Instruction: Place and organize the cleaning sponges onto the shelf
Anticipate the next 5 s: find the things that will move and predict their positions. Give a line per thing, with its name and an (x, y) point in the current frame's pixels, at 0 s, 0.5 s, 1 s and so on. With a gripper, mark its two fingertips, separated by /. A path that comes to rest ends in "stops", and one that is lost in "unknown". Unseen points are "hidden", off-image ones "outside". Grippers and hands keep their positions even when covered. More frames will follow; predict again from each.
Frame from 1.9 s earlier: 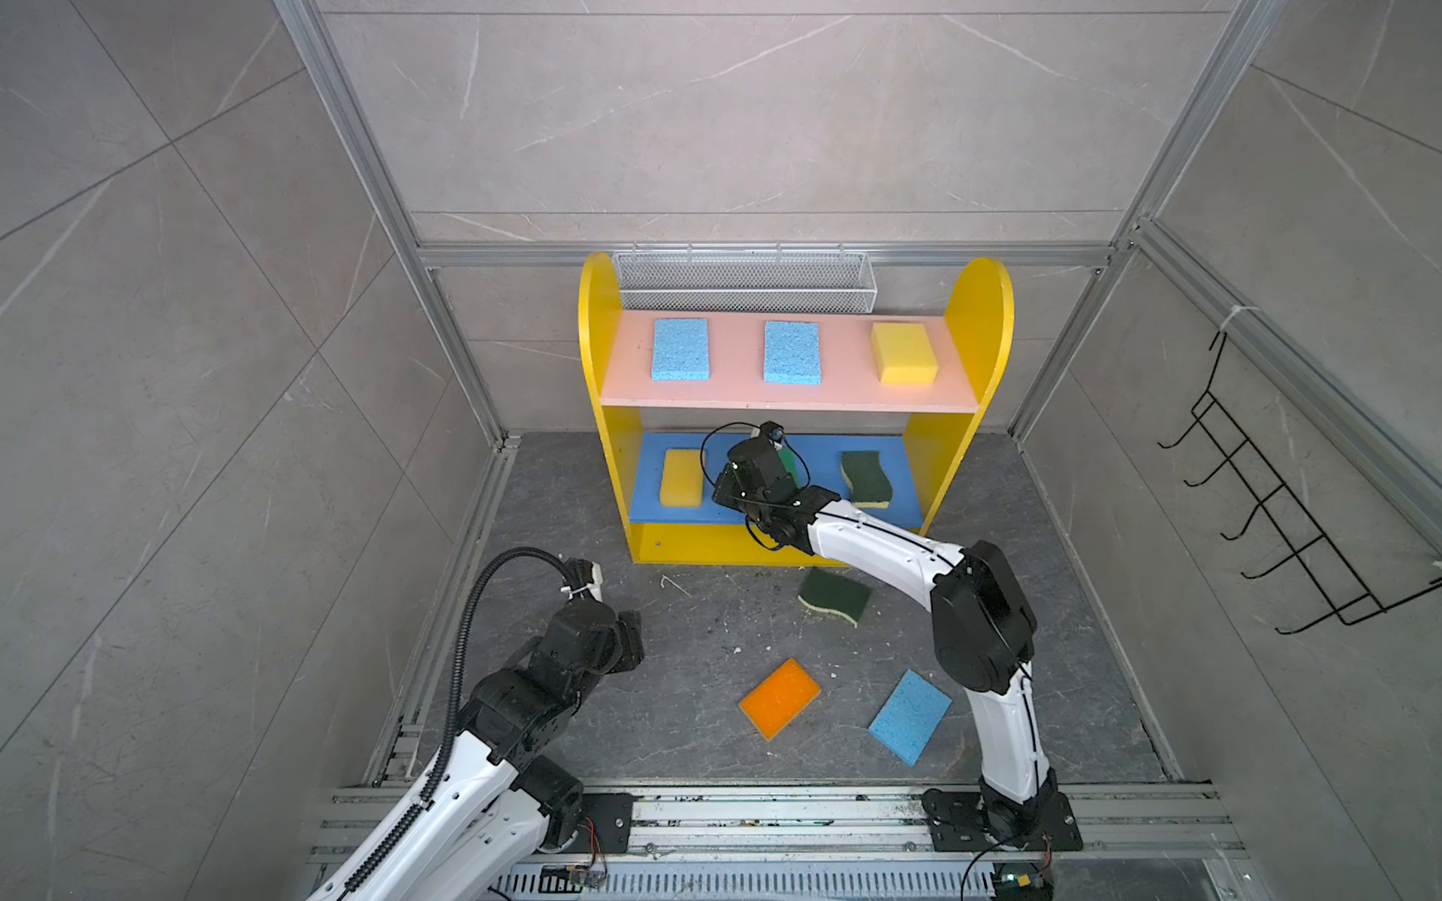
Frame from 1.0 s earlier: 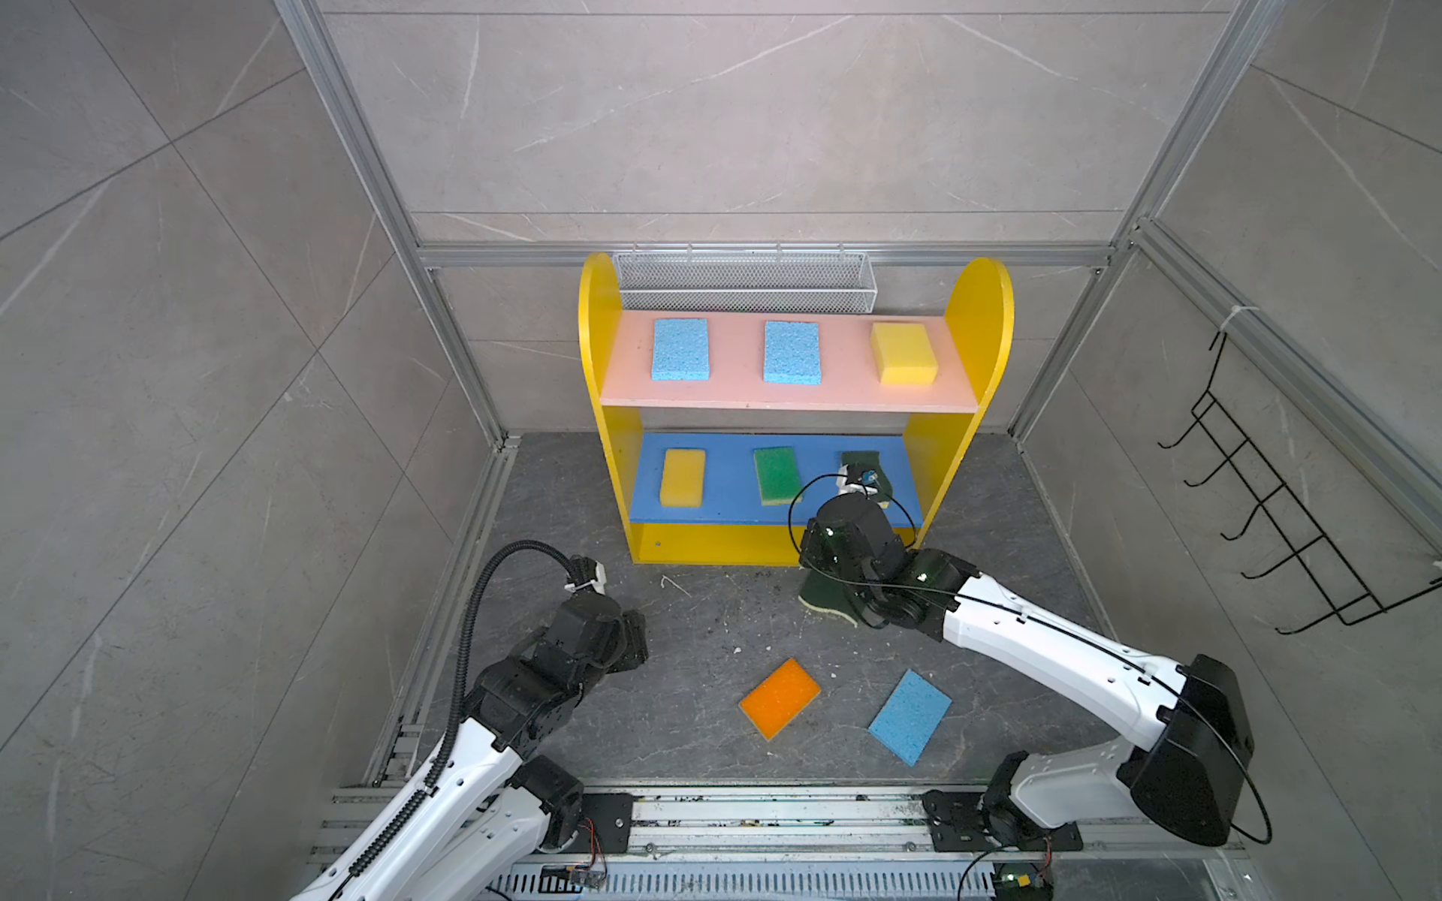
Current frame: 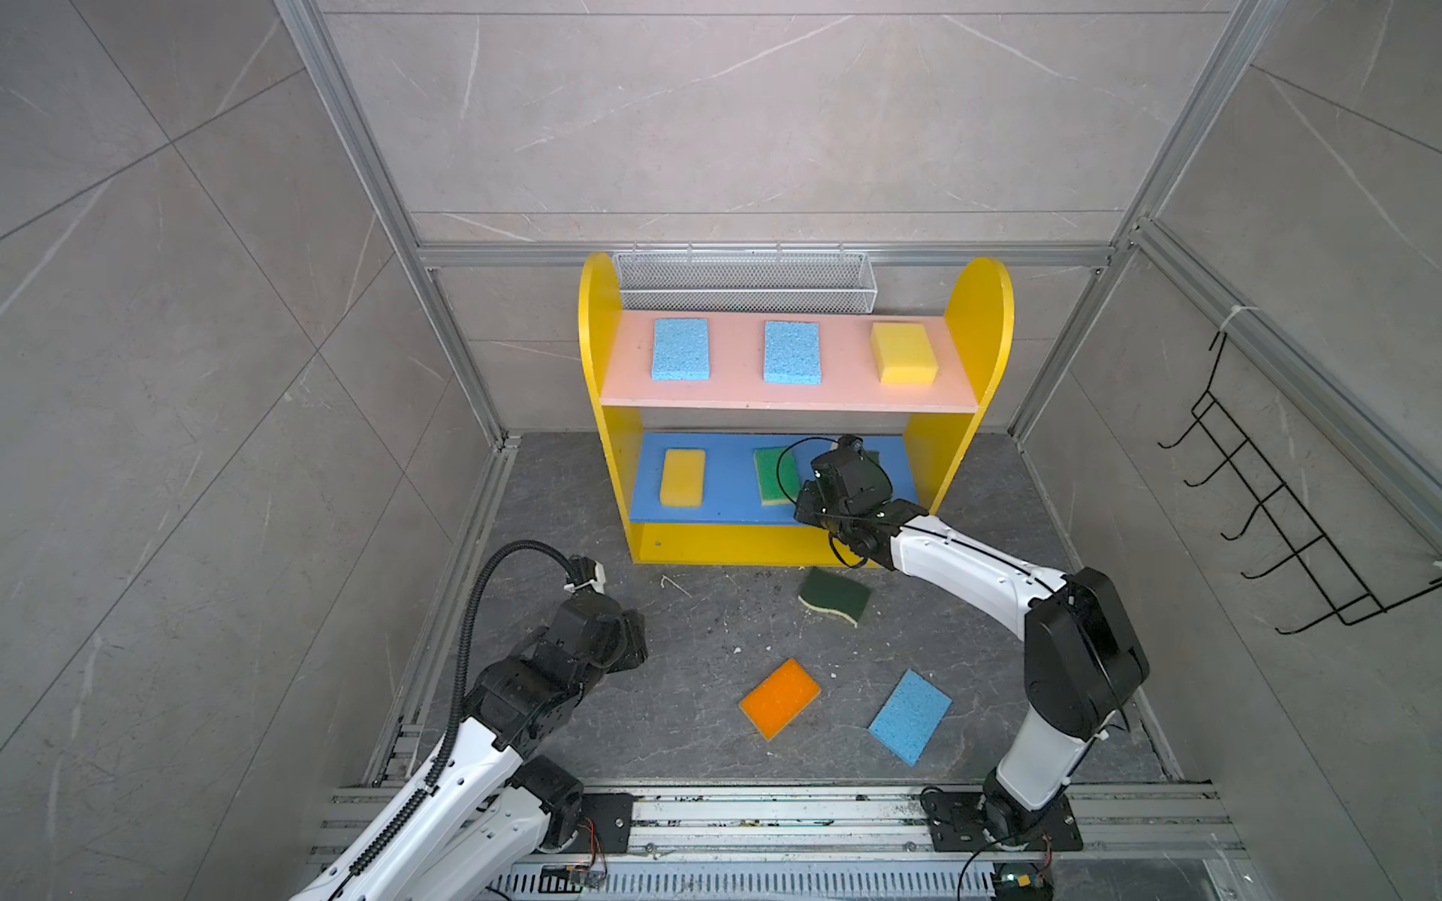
dark green wavy scouring sponge: (834, 595) (834, 595) (834, 595) (834, 595) (834, 595) (834, 595) (834, 595) (834, 595) (825, 593) (804, 588) (804, 588)
robot's left gripper: (604, 629)/(642, 621) (604, 629)/(642, 621) (604, 629)/(642, 621) (605, 630)/(642, 622) (619, 641)/(662, 635) (649, 651)/(696, 653) (660, 639)/(705, 640) (654, 640)/(699, 639) (649, 641)/(694, 640) (639, 642)/(684, 639) (632, 648)/(677, 643)
robot's right gripper: (806, 494)/(815, 497) (801, 492)/(809, 494) (800, 493)/(808, 495) (817, 499)/(835, 503) (846, 565)/(881, 571) (879, 647)/(927, 658) (857, 638)/(914, 647) (833, 605)/(883, 611) (814, 604)/(858, 610) (777, 624)/(818, 628) (779, 611)/(828, 609)

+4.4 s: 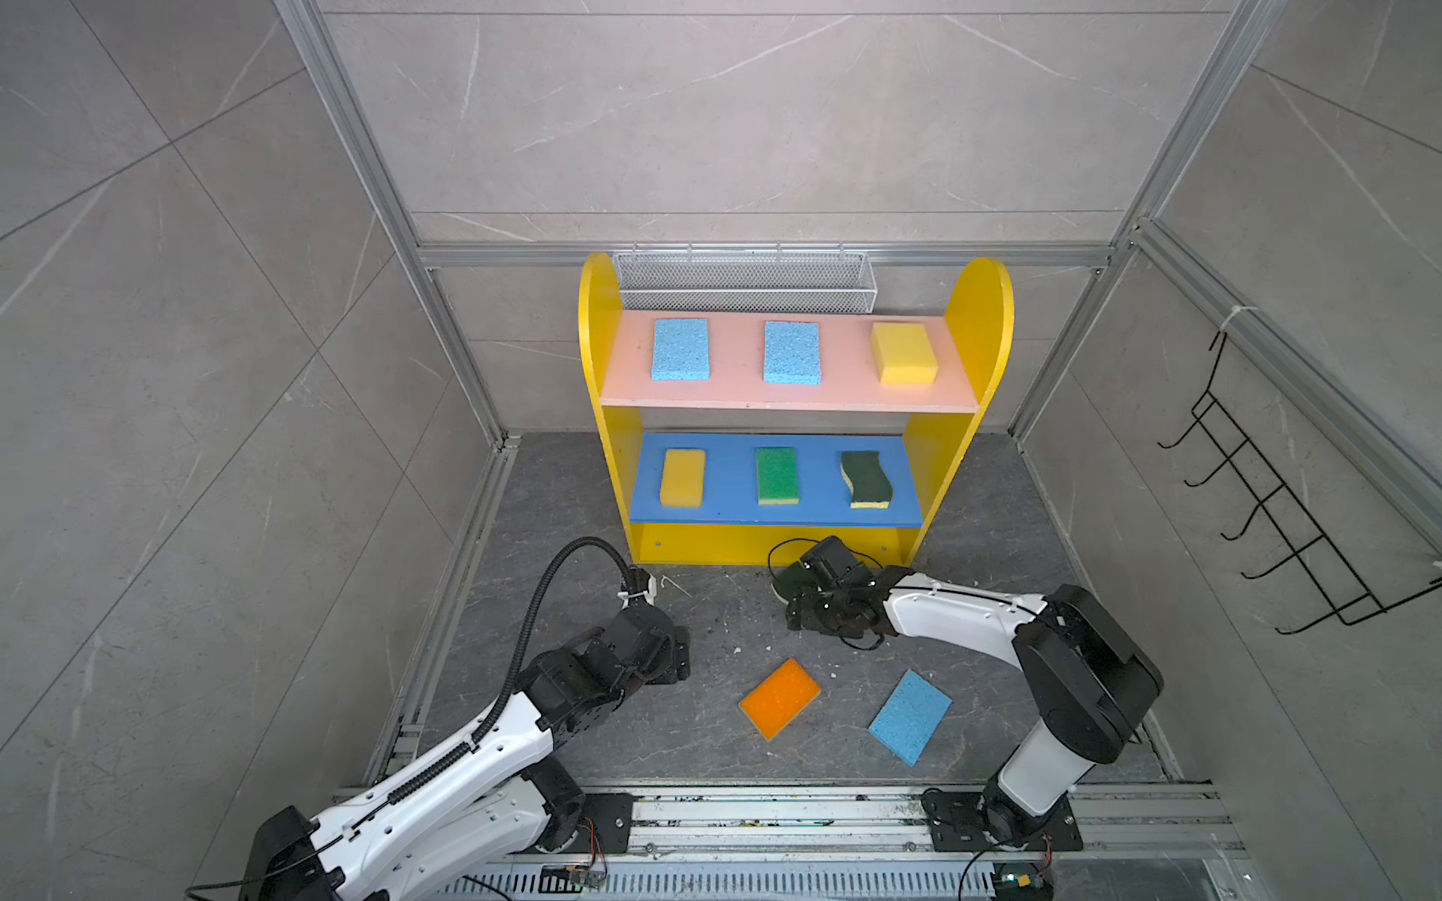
dark green wavy scouring sponge: (804, 588) (804, 588) (802, 589) (799, 590) (798, 590) (796, 590) (810, 590) (838, 574) (853, 560) (859, 555) (859, 550)
robot's right gripper: (787, 615)/(828, 620) (773, 619)/(820, 619) (796, 598)/(849, 592) (785, 609)/(834, 598) (787, 620)/(829, 609) (788, 629)/(824, 616) (808, 626)/(831, 621) (840, 608)/(859, 608) (860, 591)/(878, 595) (860, 575)/(878, 580) (853, 565)/(871, 570)

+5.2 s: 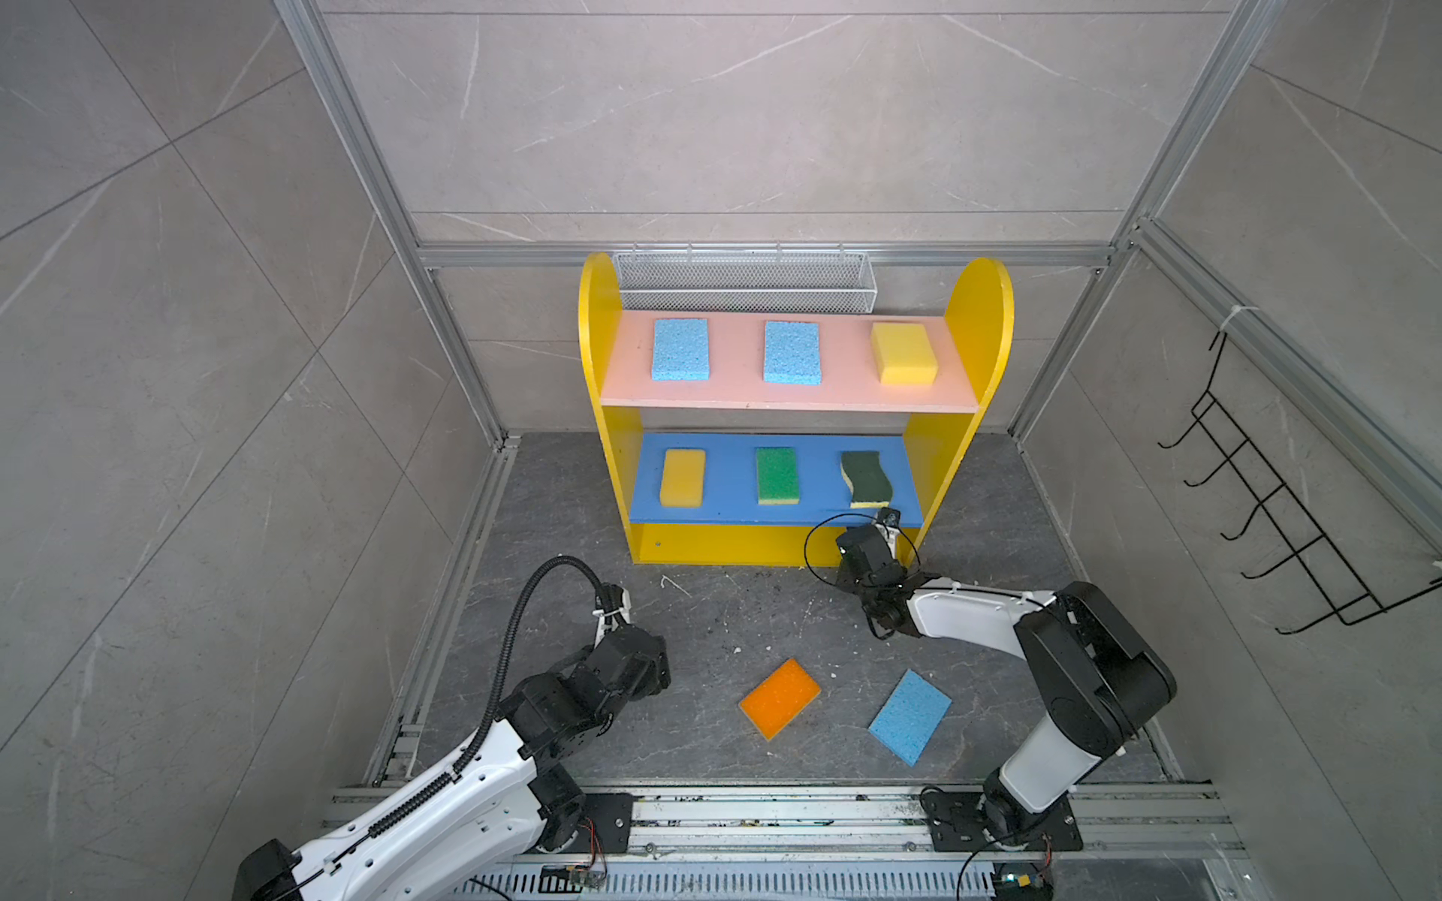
robot's right gripper: (853, 560)/(872, 565) (847, 545)/(872, 552) (844, 538)/(879, 549) (849, 554)/(885, 565) (863, 586)/(879, 590) (865, 601)/(872, 604) (861, 588)/(864, 590) (862, 585)/(863, 586) (857, 564)/(858, 564) stops

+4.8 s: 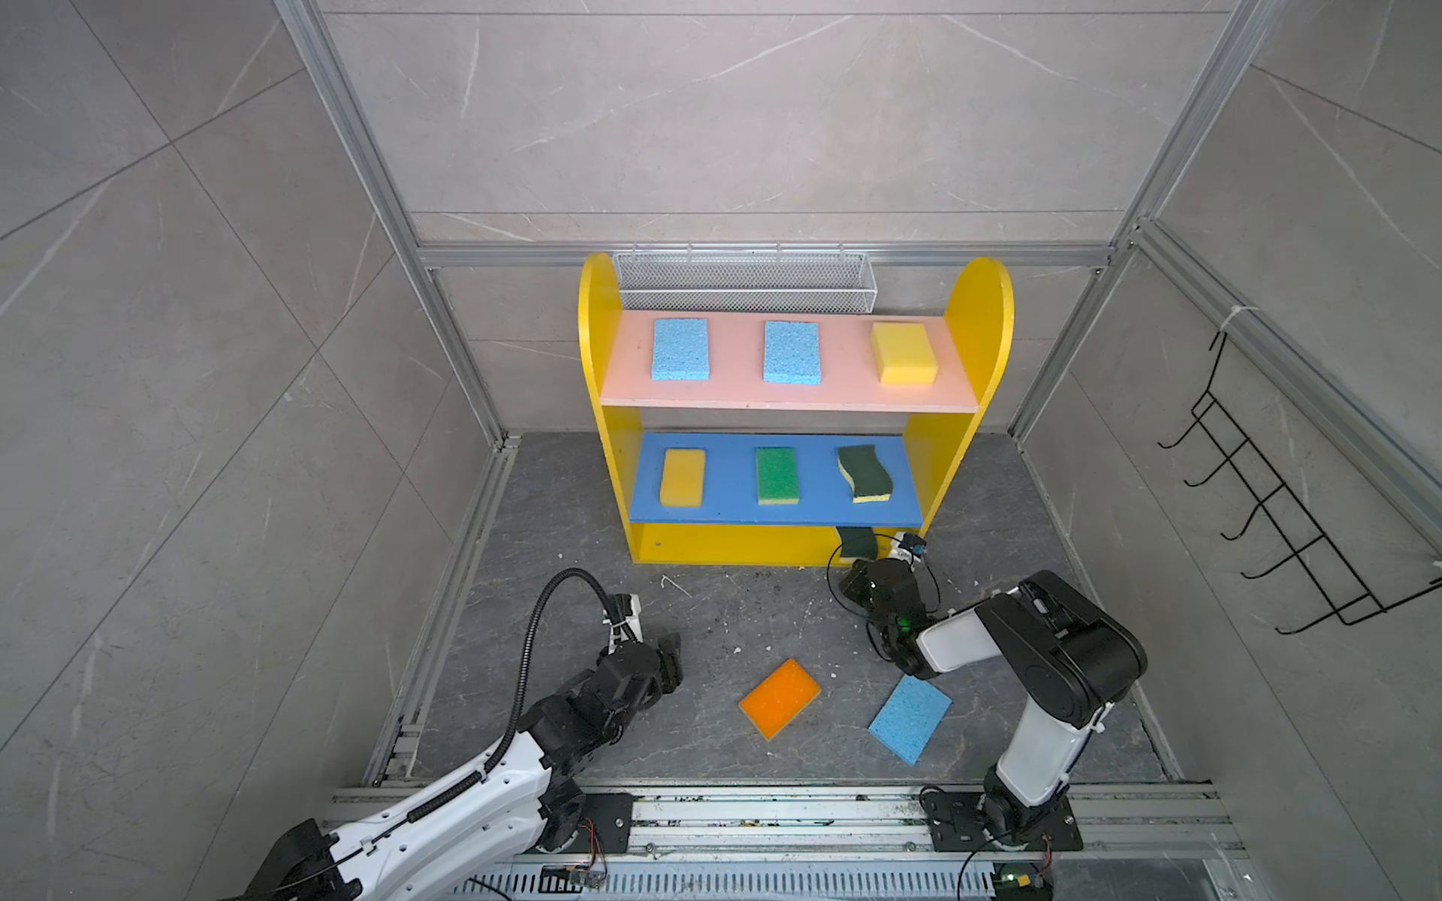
robot's left gripper: (642, 643)/(678, 637) (643, 643)/(678, 638) (642, 645)/(677, 640) (642, 646)/(677, 640) (641, 647)/(676, 641) (638, 650)/(673, 644) (631, 636)/(671, 630) (636, 636)/(678, 631) (738, 626)/(750, 627) (829, 594)/(831, 594) (847, 573)/(849, 573)
robot's right gripper: (856, 562)/(857, 563) (854, 558)/(855, 559) (852, 559)/(853, 559) (850, 558)/(852, 558) (854, 558)/(855, 559) (857, 560)/(859, 561) (901, 580)/(909, 585) (951, 584)/(962, 590) (969, 588)/(976, 594) (967, 574)/(974, 579) (960, 566)/(966, 570)

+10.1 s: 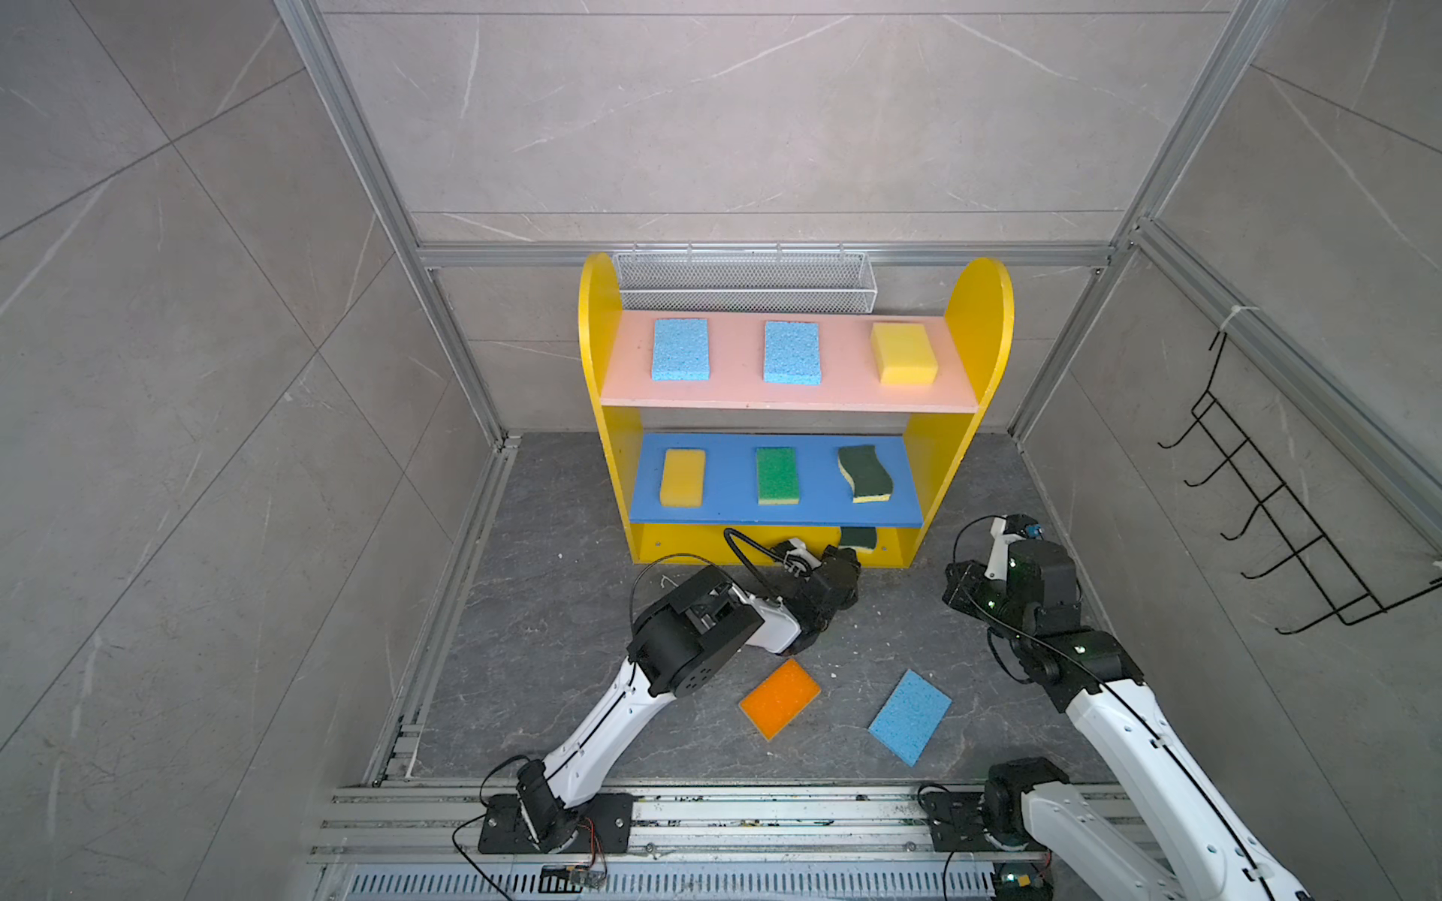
robot's left gripper: (854, 552)/(854, 551) (842, 564)/(842, 563) (842, 572)/(847, 567) (787, 599)/(818, 595) (715, 675)/(760, 689) (708, 682)/(756, 701) (683, 670)/(732, 681) (674, 670)/(722, 680) stops
robot's right gripper: (947, 567)/(952, 569) (944, 568)/(951, 571) (944, 574)/(959, 579) (931, 581)/(949, 587) (912, 603)/(938, 612) (904, 665)/(941, 682) (871, 715)/(929, 743) (871, 729)/(926, 765) (868, 723)/(923, 757) (870, 720)/(923, 754) (881, 729)/(922, 752)

